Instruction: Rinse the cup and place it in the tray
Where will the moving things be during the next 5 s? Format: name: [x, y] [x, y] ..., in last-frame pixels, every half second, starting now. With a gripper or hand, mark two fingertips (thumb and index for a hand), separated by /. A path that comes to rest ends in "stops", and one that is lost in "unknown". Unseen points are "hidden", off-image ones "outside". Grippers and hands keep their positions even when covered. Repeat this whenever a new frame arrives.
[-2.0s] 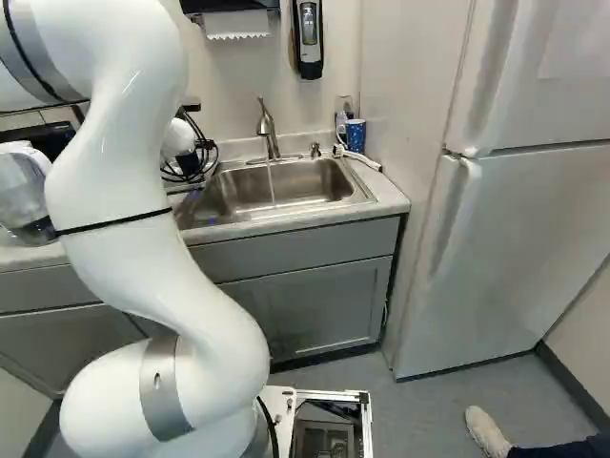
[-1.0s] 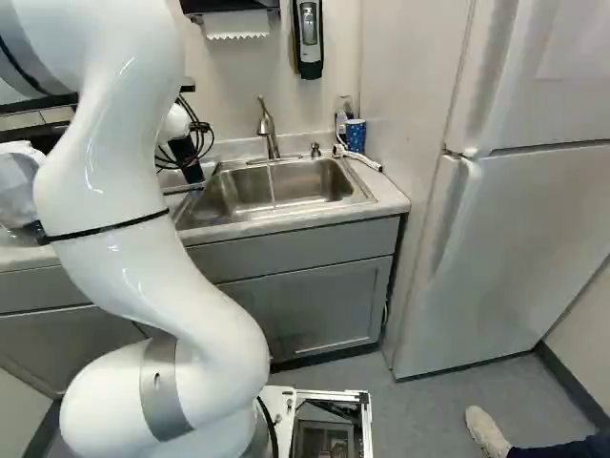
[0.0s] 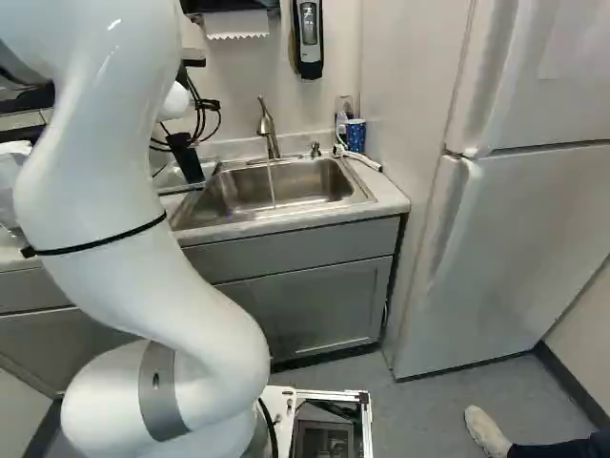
robot gripper: [166, 110]/[212, 109] [179, 99]/[225, 98] [193, 96]/[239, 95] [205, 95]/[252, 95] [209, 95]/[256, 95] [212, 97]/[258, 96] stops

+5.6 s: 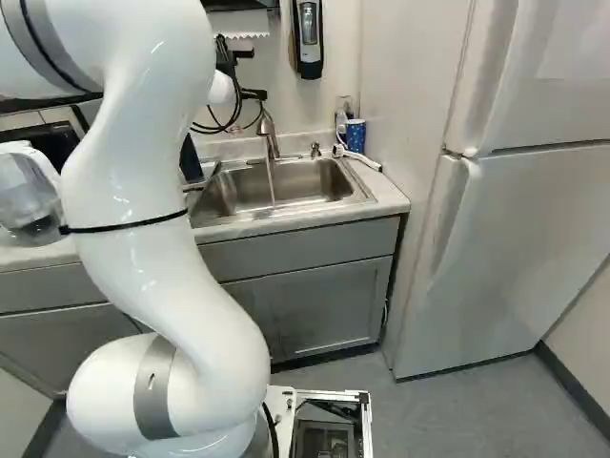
robot gripper: [215, 99]/[261, 99] [219, 101]/[264, 101] [222, 104]/[267, 104] [225, 106]/[271, 106] [228, 124]/[274, 124] [232, 141]/[277, 141] [232, 154]/[277, 155] [233, 137]/[278, 138] [232, 114]/[278, 114] [232, 96]/[278, 96] [229, 88]/[276, 88]

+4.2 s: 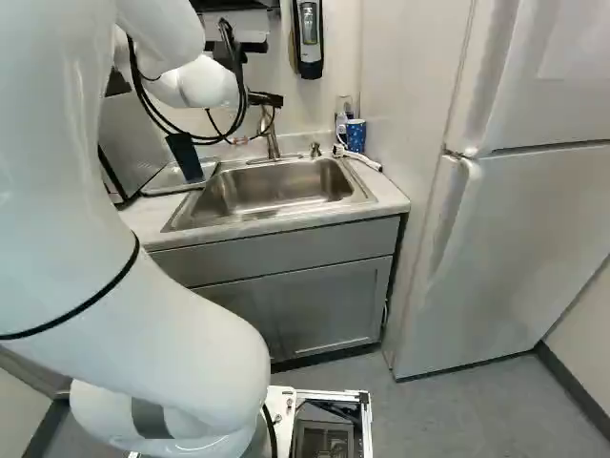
robot gripper: [232, 104]/[277, 105] [232, 91]/[278, 91] [228, 87]/[274, 87] [219, 86]/[265, 86] [213, 91]/[259, 91] [213, 99]/[259, 98] [213, 106]/[258, 106] [213, 107]/[259, 107] [221, 107]/[267, 107] [232, 118]/[276, 117] [238, 141]/[284, 142]

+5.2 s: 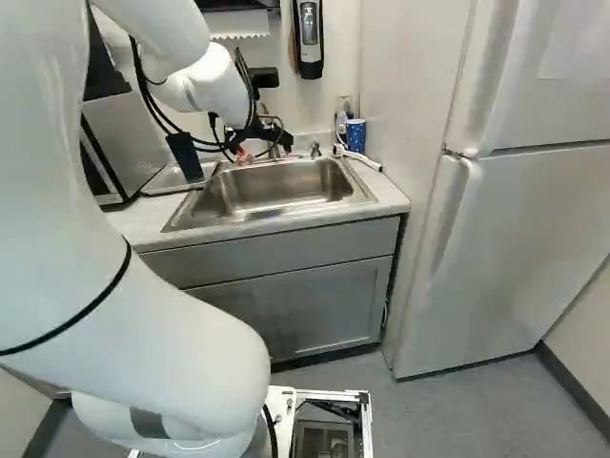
metal faucet handle: [263, 108] [263, 108] [263, 108] [264, 108] [270, 107] [288, 105] [295, 103] stops
robot gripper: [240, 152]/[287, 153] [242, 174]/[290, 171] stops

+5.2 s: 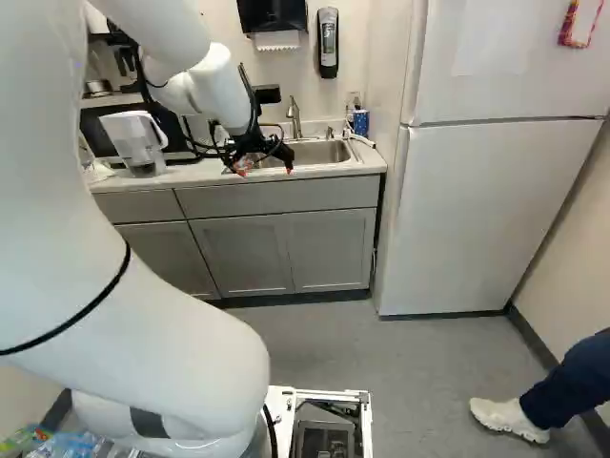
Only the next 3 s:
silver game controller: hidden hidden [596, 277] [588, 275] [589, 283] [594, 286] [599, 289]
robot gripper: [243, 176]/[289, 174] [242, 177]/[289, 175] [244, 181]/[291, 179] [247, 190]/[292, 187] [248, 198]/[294, 197] [250, 208]/[295, 206] [251, 218]/[297, 216]
human hand on the left: outside outside [575, 263]/[575, 281] [561, 259]/[563, 279] [565, 268]/[564, 286] [577, 273]/[572, 290] [590, 278]/[579, 294]
human hand on the right: outside outside outside [583, 287]/[581, 308] [582, 300]/[583, 318] [592, 305]/[591, 323] [602, 310]/[600, 327]

